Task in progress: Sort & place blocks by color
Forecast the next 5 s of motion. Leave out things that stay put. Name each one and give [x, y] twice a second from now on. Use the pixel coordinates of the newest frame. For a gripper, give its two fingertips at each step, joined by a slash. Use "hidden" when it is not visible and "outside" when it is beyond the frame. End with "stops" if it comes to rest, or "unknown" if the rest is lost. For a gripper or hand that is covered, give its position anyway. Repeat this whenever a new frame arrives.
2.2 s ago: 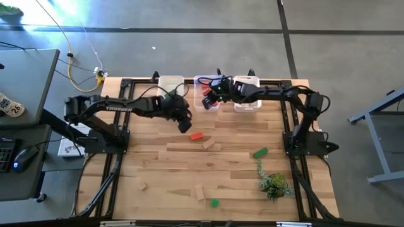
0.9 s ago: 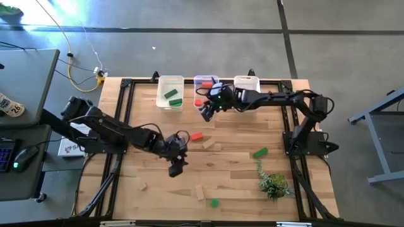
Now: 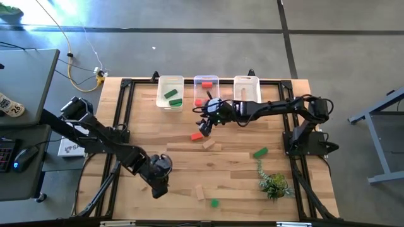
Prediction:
small wooden cube: [143, 187] hidden hidden hidden hidden hidden hidden hidden hidden [210, 164] [214, 155]
robot's left gripper: [167, 179]/[168, 185] [150, 177]/[153, 183] [142, 181]/[146, 187] [139, 182]/[144, 189] [141, 185]/[144, 190] [151, 183]/[152, 187] [168, 181]/[168, 185] [187, 179]/[187, 182] [204, 171]/[204, 174] [212, 167]/[211, 170] [218, 158]/[217, 160]
robot's right gripper: [196, 123]/[200, 116] [198, 122]/[203, 116] [201, 123]/[205, 116] [201, 123]/[205, 117] [201, 124]/[205, 118] [200, 127]/[204, 120] [199, 132]/[201, 124] [209, 131]/[211, 122] [217, 143]/[218, 134] [219, 160]/[220, 149] [221, 167]/[222, 156]

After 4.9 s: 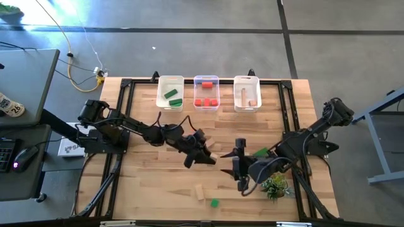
small wooden cube: [213, 157] [215, 149] [215, 143] [216, 138] [217, 134] [215, 131] [215, 133] [216, 131] [215, 131] [216, 129] [226, 115]
robot's left gripper: [217, 160]/[216, 162] [219, 152]/[218, 154] [220, 145]/[219, 148] [221, 138]/[220, 140] [221, 138]/[219, 140] [220, 135]/[219, 137] [220, 135]/[218, 137] [220, 133]/[218, 135] [220, 133]/[218, 135] [220, 133]/[218, 136] [220, 129]/[217, 133]
robot's right gripper: [221, 169]/[221, 158] [219, 162]/[220, 151] [218, 154]/[220, 143] [217, 148]/[220, 137] [216, 144]/[218, 133] [217, 140]/[220, 129] [215, 138]/[218, 128] [214, 137]/[217, 127] [212, 134]/[214, 125] [213, 130]/[214, 125] [223, 117]/[225, 112]

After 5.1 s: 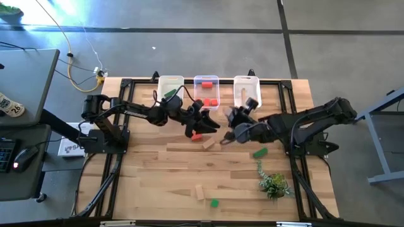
red rectangular block: [196, 136] [196, 136] [196, 136] hidden hidden hidden [196, 136] [196, 136] [197, 137] [198, 123] [198, 107]
robot's left gripper: [220, 127]/[217, 131] [218, 123]/[217, 127] [214, 130]/[213, 135] [210, 131]/[211, 137] [204, 128]/[207, 134] [202, 126]/[204, 132] [197, 127]/[199, 134] [196, 132]/[198, 139] [196, 132]/[198, 139] [197, 130]/[198, 133] [202, 104]/[204, 107]
robot's right gripper: [226, 112]/[229, 108] [239, 93]/[242, 90] [247, 83]/[251, 82] [246, 91]/[250, 89] [246, 96]/[251, 92] [242, 96]/[248, 92] [240, 94]/[246, 90] [239, 94]/[245, 90] [239, 94]/[245, 90] [239, 97]/[244, 93] [240, 107]/[245, 103]

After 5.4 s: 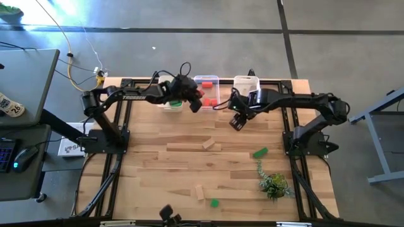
red rectangular block: [199, 93] [199, 95] [199, 97] [200, 99] stops
robot's left gripper: [198, 93]/[201, 96] [201, 94]/[204, 98] [200, 93]/[204, 98] [200, 93]/[205, 99] [204, 98]/[208, 104] [204, 98]/[208, 104] [204, 98]/[208, 104] [204, 98]/[208, 104] [204, 98]/[207, 104] [204, 99]/[207, 105] [205, 104]/[209, 109]
robot's right gripper: [238, 119]/[243, 114] [250, 130]/[254, 125] [253, 141]/[256, 135] [255, 149]/[256, 142] [259, 158]/[257, 150] [258, 160]/[255, 153] [264, 155]/[261, 149] [266, 155]/[263, 149] [264, 155]/[263, 151] [264, 153]/[264, 150] [253, 148]/[253, 145]

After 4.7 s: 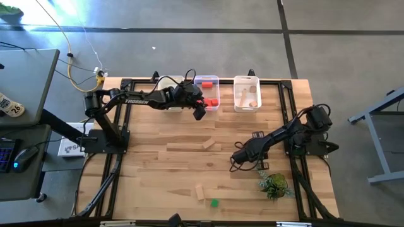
robot's left gripper: [204, 99]/[207, 105] [207, 106]/[210, 112] [211, 118]/[212, 126] [214, 127]/[213, 135] [219, 128]/[218, 137] [220, 129]/[219, 138] [221, 129]/[220, 137] [220, 131]/[219, 135] [220, 129]/[219, 137] [220, 130]/[220, 134] [209, 122]/[209, 125]
robot's right gripper: [262, 152]/[262, 149] [246, 145]/[246, 142] [234, 141]/[235, 138] [227, 139]/[227, 135] [221, 135]/[221, 132] [221, 135]/[221, 132] [222, 135]/[222, 132] [222, 136]/[223, 132] [222, 136]/[222, 133] [222, 137]/[223, 133] [222, 139]/[224, 129]

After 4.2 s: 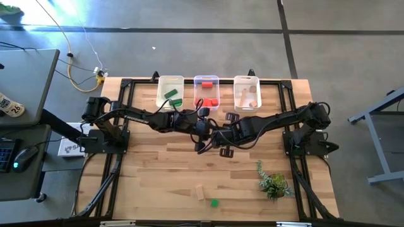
robot's left gripper: [220, 130]/[220, 134] [219, 129]/[219, 133] [199, 113]/[200, 116] [178, 96]/[179, 99] [173, 88]/[174, 91] [172, 86]/[174, 91] [174, 87]/[177, 93] [177, 91]/[180, 97] [182, 105]/[184, 112] [184, 111]/[186, 119] [185, 118]/[187, 125]
robot's right gripper: [222, 136]/[223, 133] [221, 140]/[223, 131] [222, 137]/[224, 127] [217, 139]/[218, 129] [211, 142]/[210, 133] [209, 148]/[207, 139] [210, 149]/[207, 141] [210, 148]/[209, 142] [216, 144]/[216, 141] [229, 125]/[229, 121] [237, 100]/[238, 96]

